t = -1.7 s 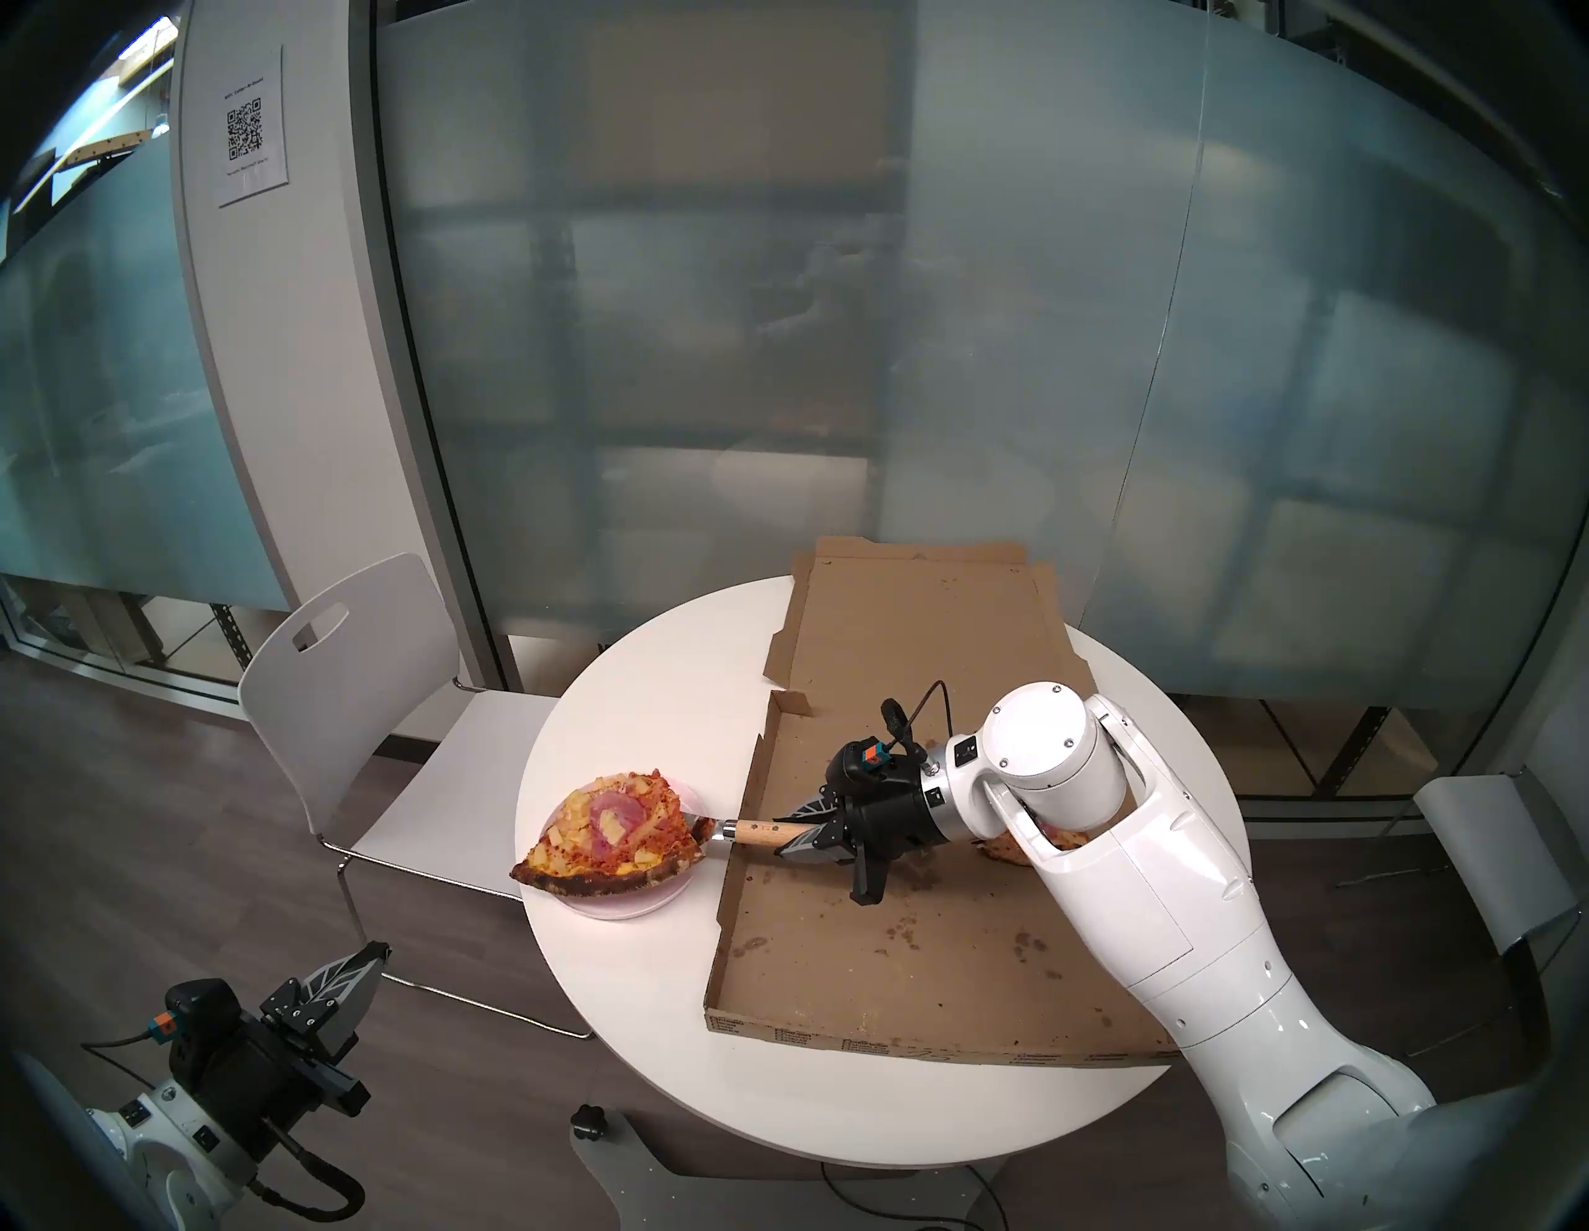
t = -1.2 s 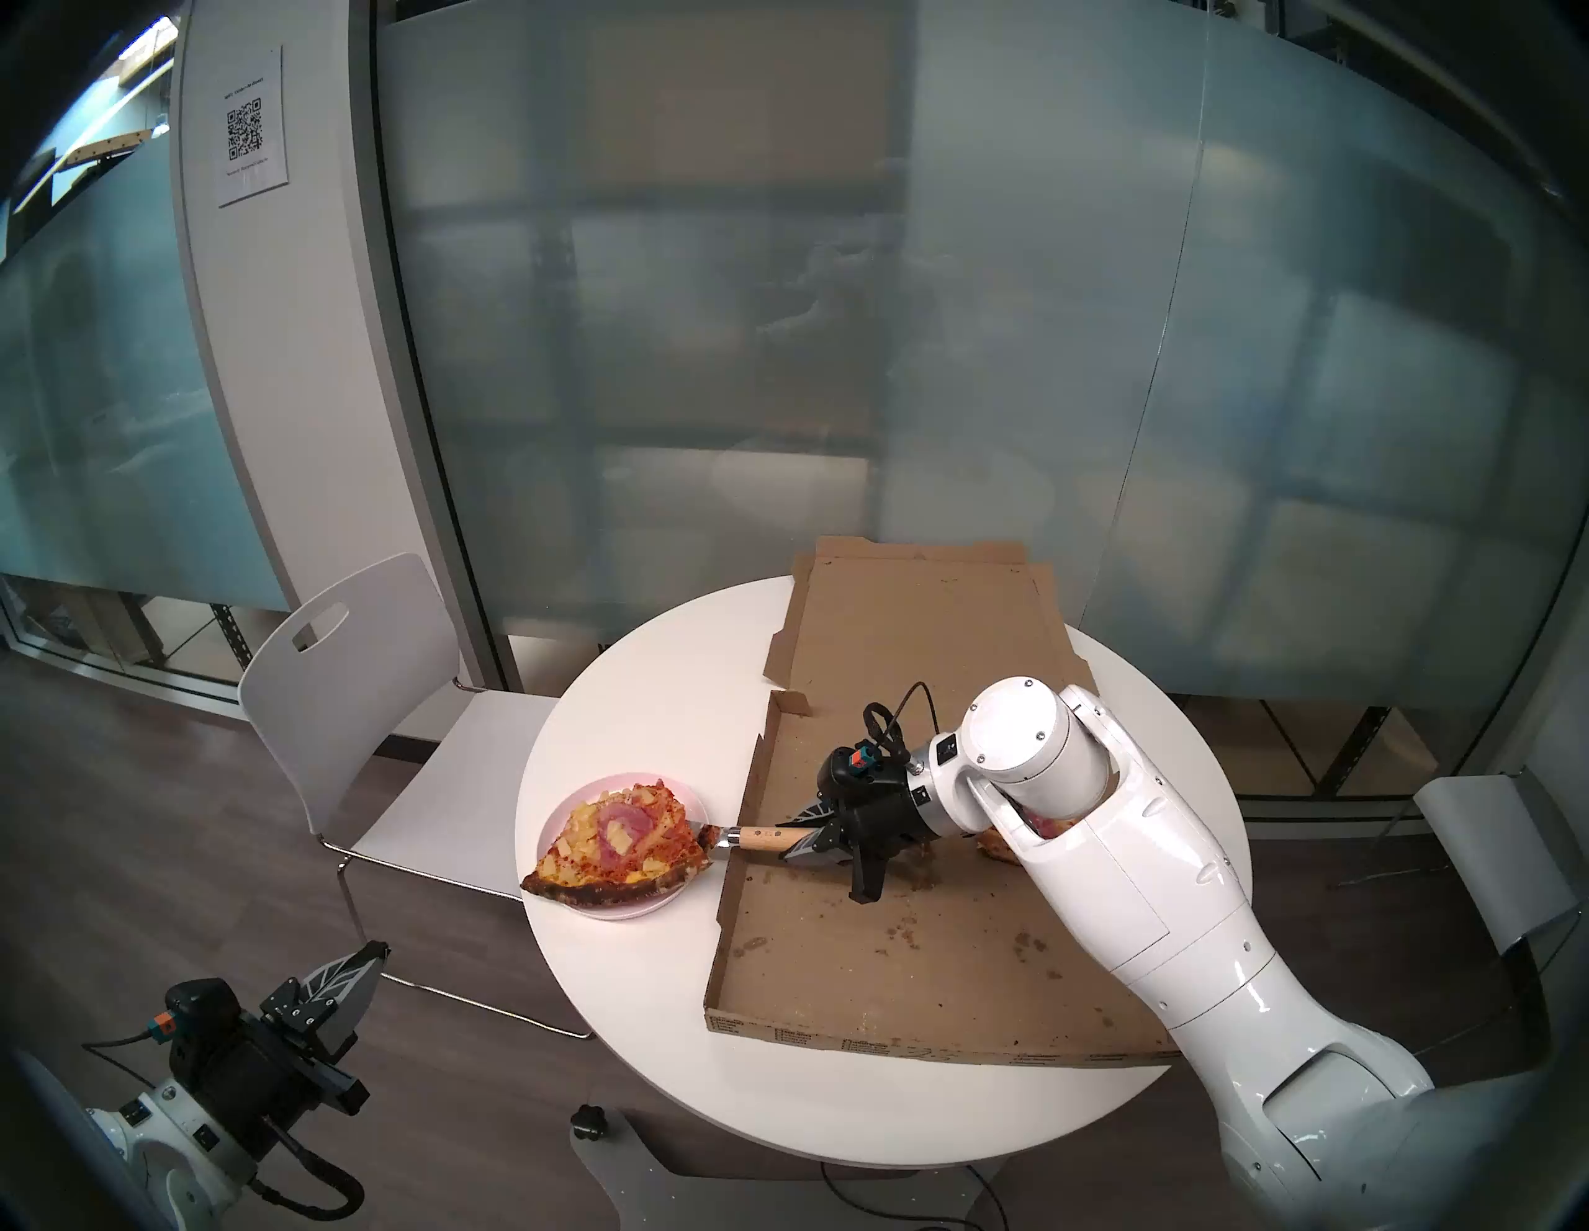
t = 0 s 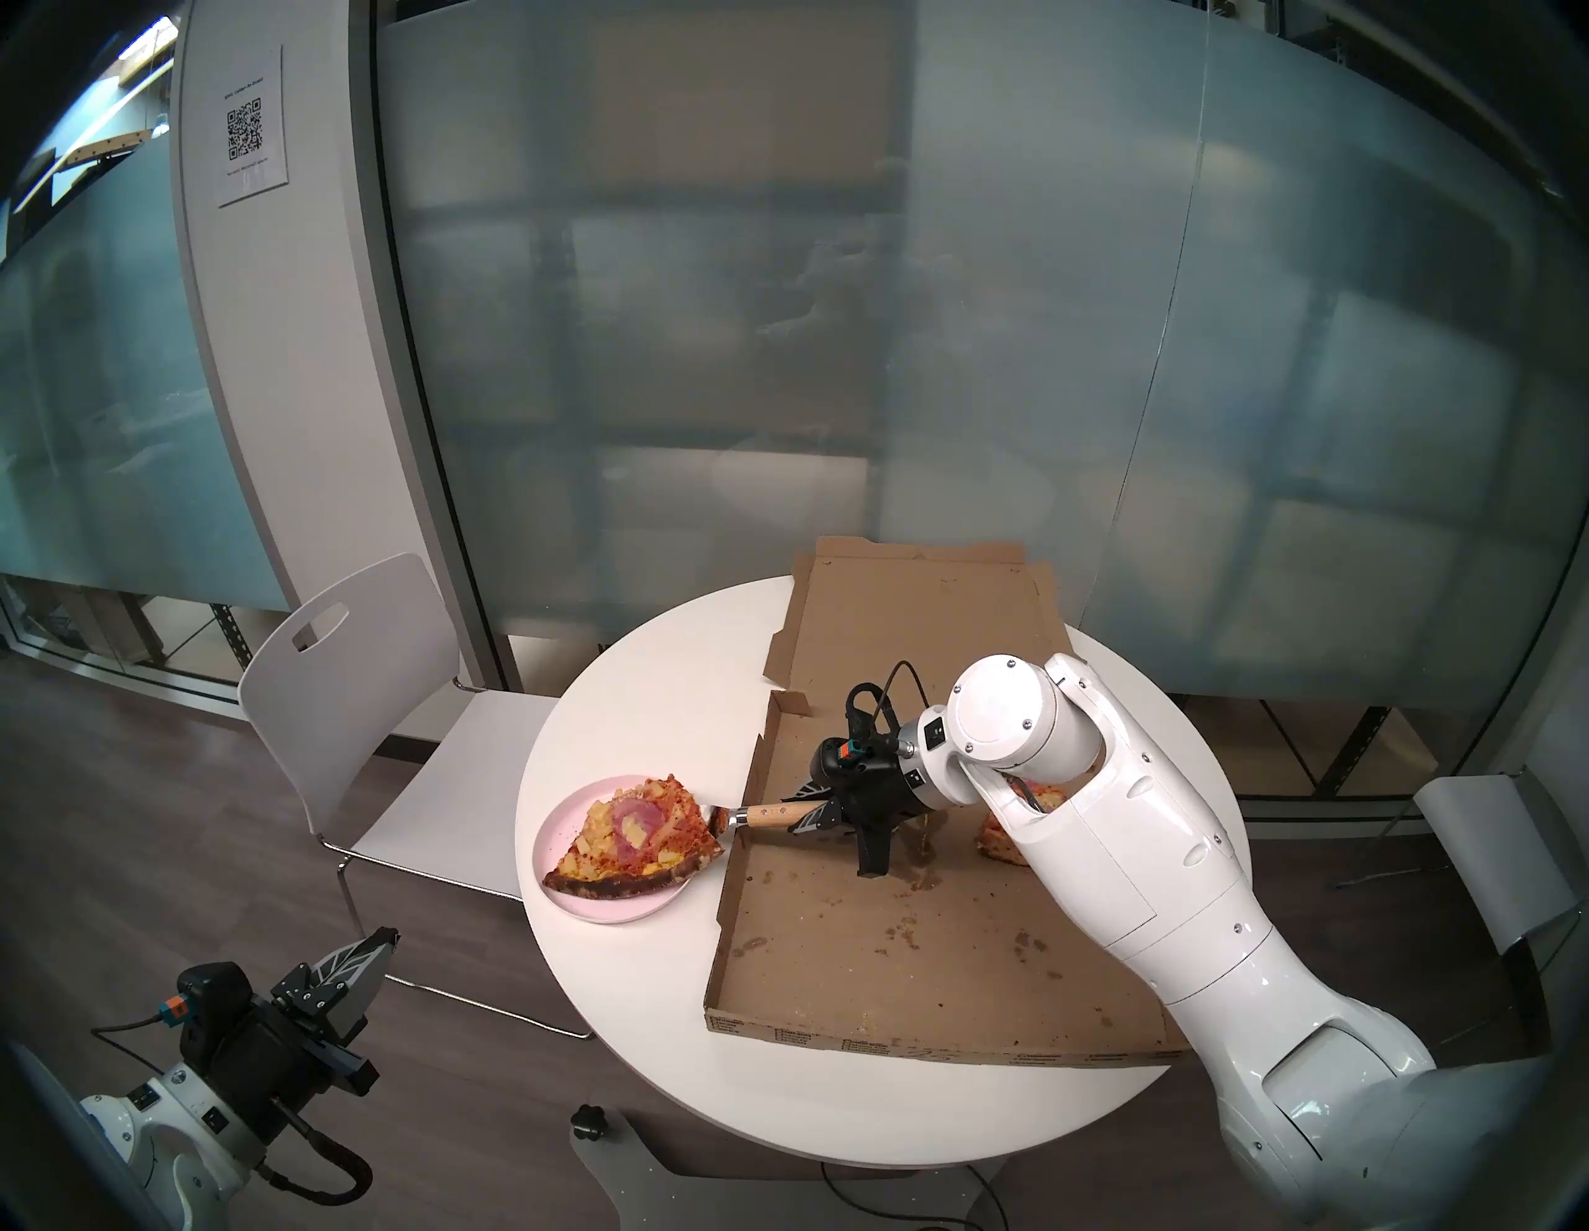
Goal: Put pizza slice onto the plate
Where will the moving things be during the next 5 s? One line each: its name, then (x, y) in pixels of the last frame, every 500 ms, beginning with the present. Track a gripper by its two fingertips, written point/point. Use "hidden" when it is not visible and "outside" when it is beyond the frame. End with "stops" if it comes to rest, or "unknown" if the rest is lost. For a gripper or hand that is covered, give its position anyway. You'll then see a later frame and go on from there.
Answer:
pizza slice with dark crust: (636, 839) (626, 833) (616, 826) (617, 855) (623, 867) stops
metal spatula with wooden handle: (715, 821) (713, 804) (710, 787) (719, 812) (744, 818) (763, 817) (785, 815) (812, 812) (860, 809) (910, 823) (955, 853)
robot's left gripper: (391, 935)/(394, 936) (390, 934)/(392, 935) (392, 938)/(394, 939) (392, 943)/(394, 944) (398, 947)/(401, 947) (403, 944)/(405, 945) (419, 939)/(421, 939) (423, 916)/(425, 917) (452, 899)/(454, 900) (506, 901)/(509, 903) (552, 917)/(555, 919)
robot's right gripper: (790, 806)/(791, 821) (785, 790)/(787, 804) (784, 769)/(785, 784) (796, 791)/(799, 806) (819, 793)/(823, 808) (837, 791)/(840, 806) (862, 795)/(866, 810) (895, 792)/(897, 808) (952, 795)/(953, 811) (1004, 826)/(1004, 842) (1056, 863)/(1054, 880)

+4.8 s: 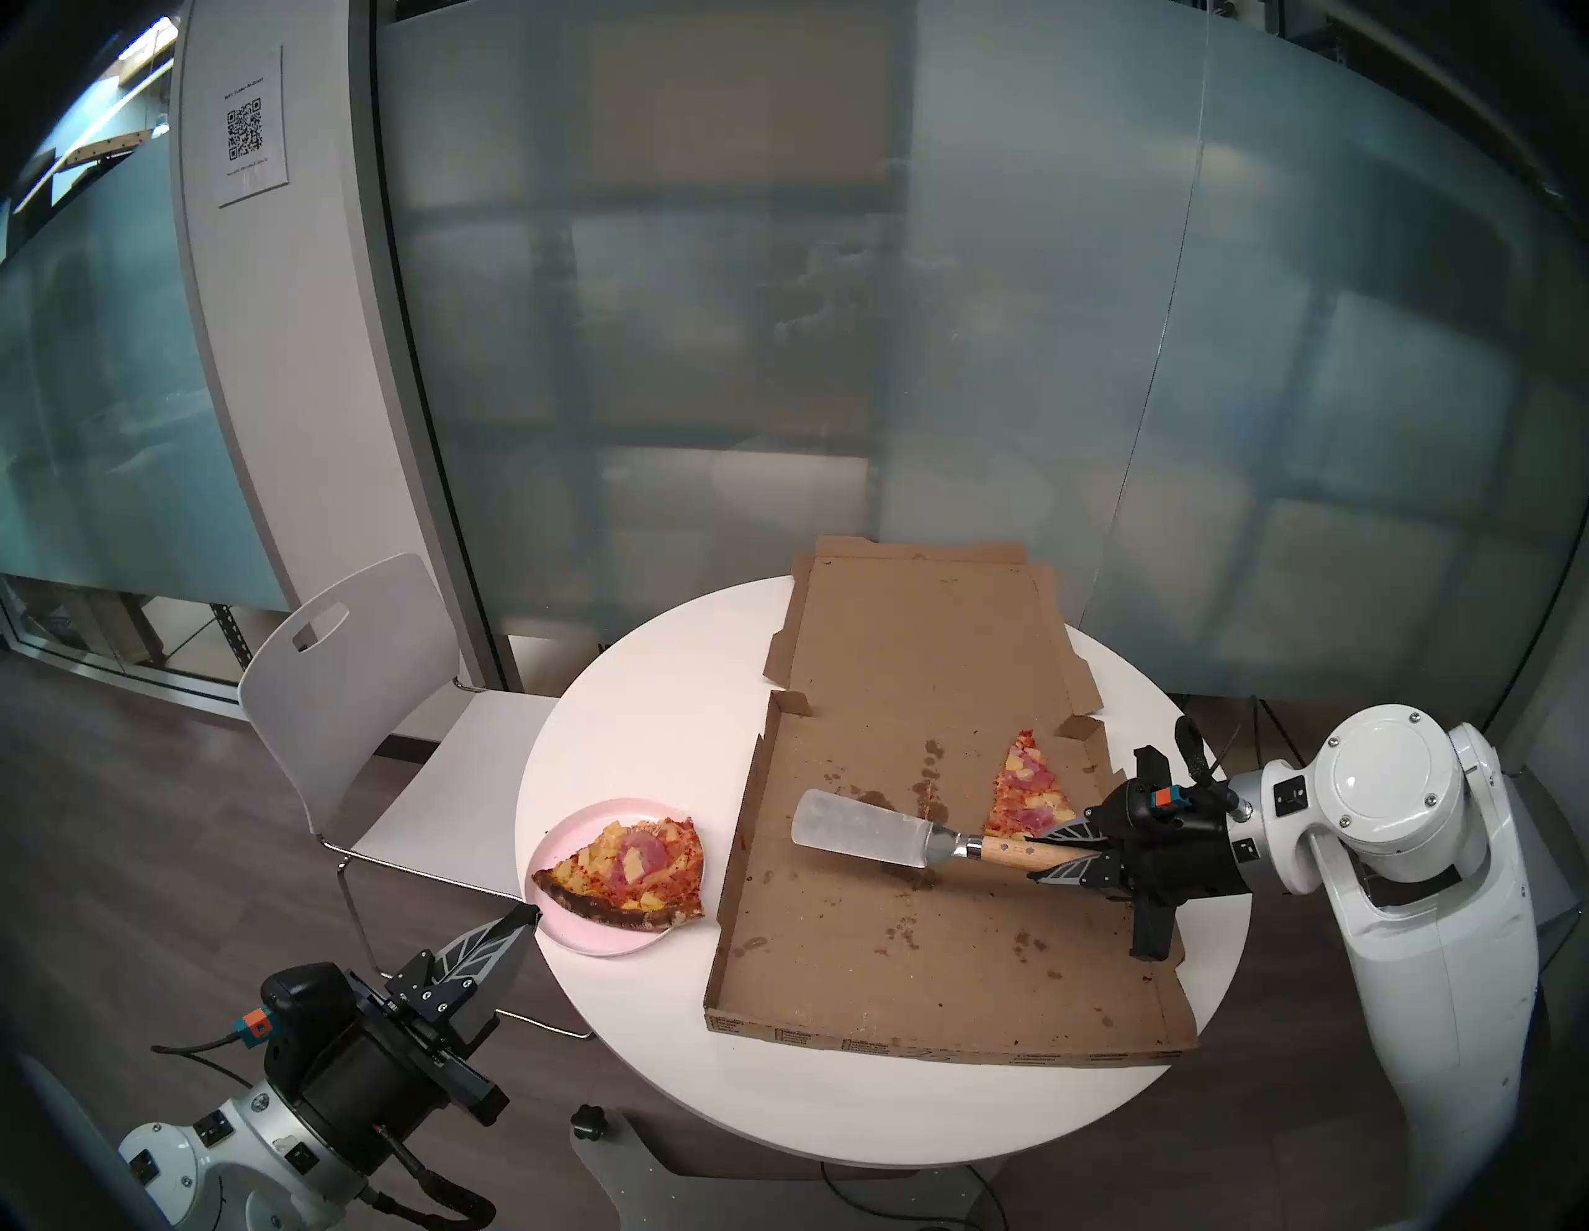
metal spatula with wooden handle: (938, 844) (972, 868) (975, 902) (971, 930) (971, 936) (973, 938) stops
robot's left gripper: (533, 911)/(536, 912) (572, 924)/(575, 925) (596, 922)/(599, 923) (596, 905)/(599, 906) (581, 907)/(584, 908) (577, 915)/(595, 923) (549, 906)/(622, 938) (537, 896)/(622, 932) (530, 885)/(615, 920) (519, 873)/(606, 907) (516, 873)/(603, 907)
robot's right gripper: (1035, 849)/(1034, 866) (1069, 888)/(1066, 904) (1068, 933)/(1064, 949) (1055, 967)/(1050, 982) (1052, 969)/(1047, 984) (1052, 970)/(1047, 984) (1061, 966)/(1054, 985) (1066, 960)/(1055, 990) (1072, 938)/(1045, 1008) (1103, 878)/(1063, 954) (1112, 878)/(1069, 954)

